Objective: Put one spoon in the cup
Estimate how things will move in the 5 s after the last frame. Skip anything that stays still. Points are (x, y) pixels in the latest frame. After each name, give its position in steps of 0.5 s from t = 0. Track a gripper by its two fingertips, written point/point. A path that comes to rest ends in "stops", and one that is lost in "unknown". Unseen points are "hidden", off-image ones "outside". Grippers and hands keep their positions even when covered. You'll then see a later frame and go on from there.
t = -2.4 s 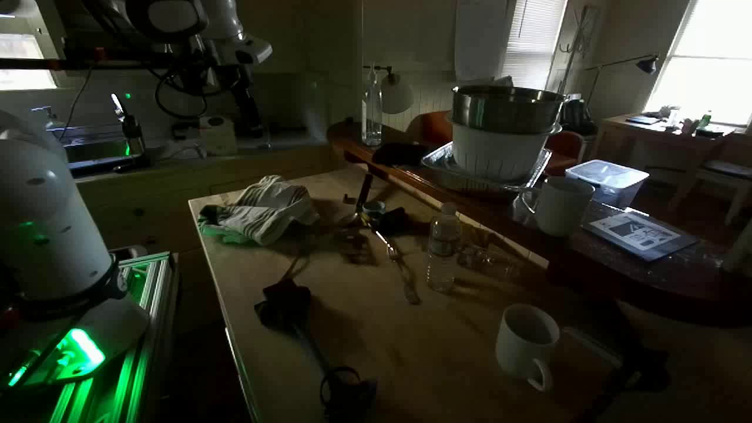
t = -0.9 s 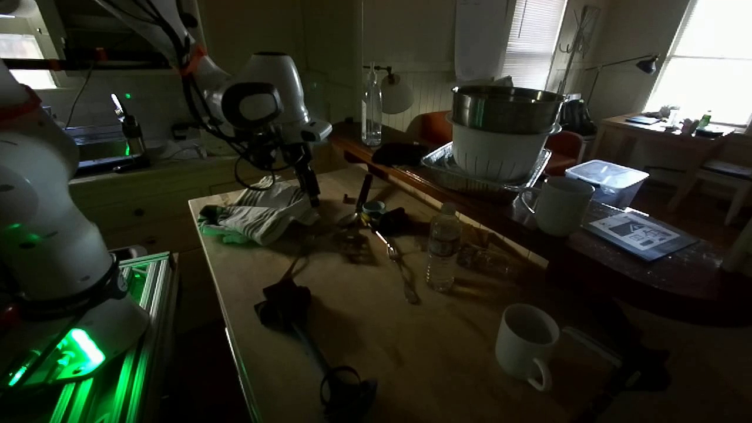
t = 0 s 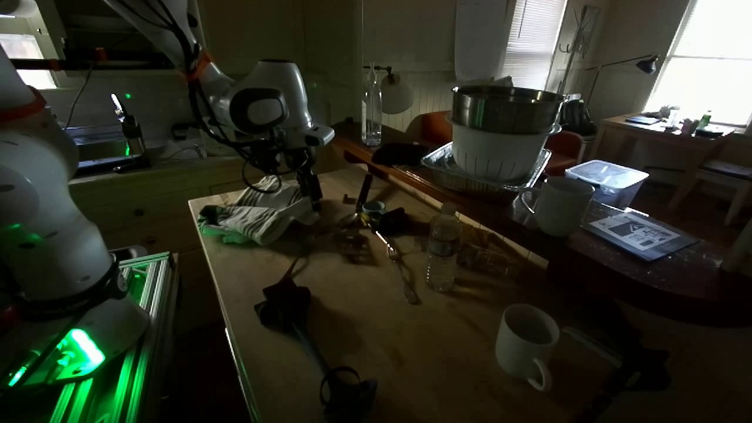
gripper: (317, 210)/(306, 196) (321, 225)/(309, 211) (329, 225)/(322, 216) (328, 223)/(324, 219) (327, 225)/(323, 220) (326, 227)/(322, 222) (325, 226)/(320, 220) (324, 221)/(323, 220) (325, 222)/(322, 219) (324, 223)/(324, 222) (325, 212)/(324, 212)

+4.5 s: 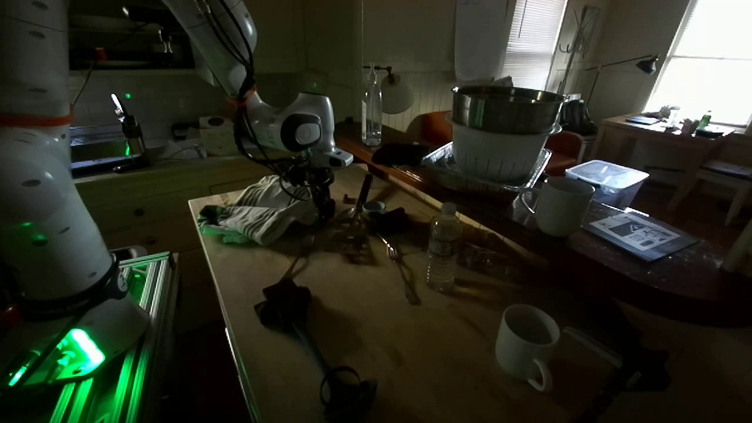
striped dish towel: (259, 211) (259, 211) (259, 211) (259, 211) (259, 211) (261, 211) (262, 211) (255, 211) (229, 210) stops
gripper: (324, 223)/(324, 222) (325, 213)/(324, 213) (320, 212)/(317, 209) (319, 222)/(312, 215) (318, 229)/(313, 224) (321, 222)/(319, 221) (320, 215)/(320, 215) (303, 213)/(303, 212) (267, 206)/(267, 205) (292, 216)/(283, 208) (319, 223)/(307, 210)

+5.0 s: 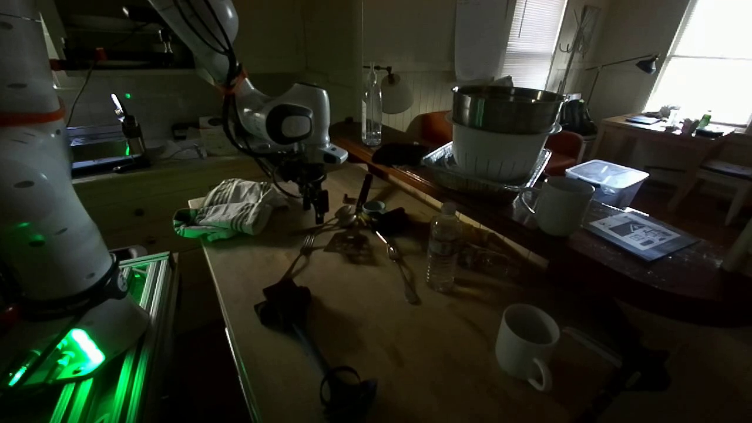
gripper: (319, 223)/(307, 210) (325, 226)/(320, 217) (328, 227)/(326, 222) (330, 226)/(329, 224) (330, 227)/(329, 224) (329, 230)/(328, 227) stops

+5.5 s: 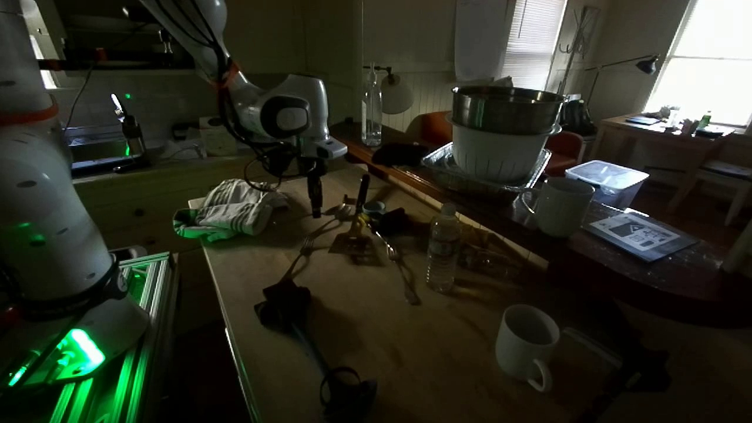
metal spoon: (313, 217) (302, 193) (304, 172) (312, 166) (365, 189) (421, 214) (457, 236) (476, 255) (493, 268) (504, 286) hidden
gripper: (317, 217)/(317, 216) (307, 195)/(306, 194) (312, 175)/(312, 172) (318, 170)/(317, 167) (376, 173)/(376, 170) (428, 205)/(430, 201) (465, 228)/(467, 224) (474, 235)/(477, 232) (499, 251)/(503, 249) (516, 272)/(521, 270) (522, 282)/(527, 281)

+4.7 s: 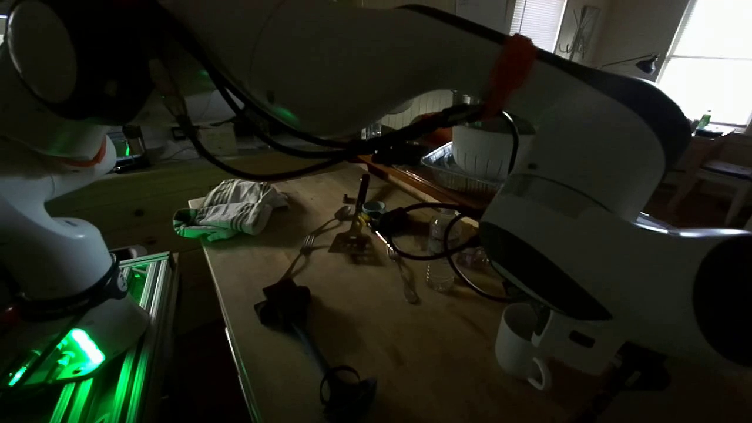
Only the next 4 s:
gripper: (522, 278)/(527, 277) (520, 286)/(525, 285) (518, 295)/(523, 294) (514, 303)/(519, 303) (505, 308)/(522, 306) (505, 306)/(532, 304) (508, 284)/(543, 273) (437, 215)/(480, 194) (368, 118)/(411, 114)

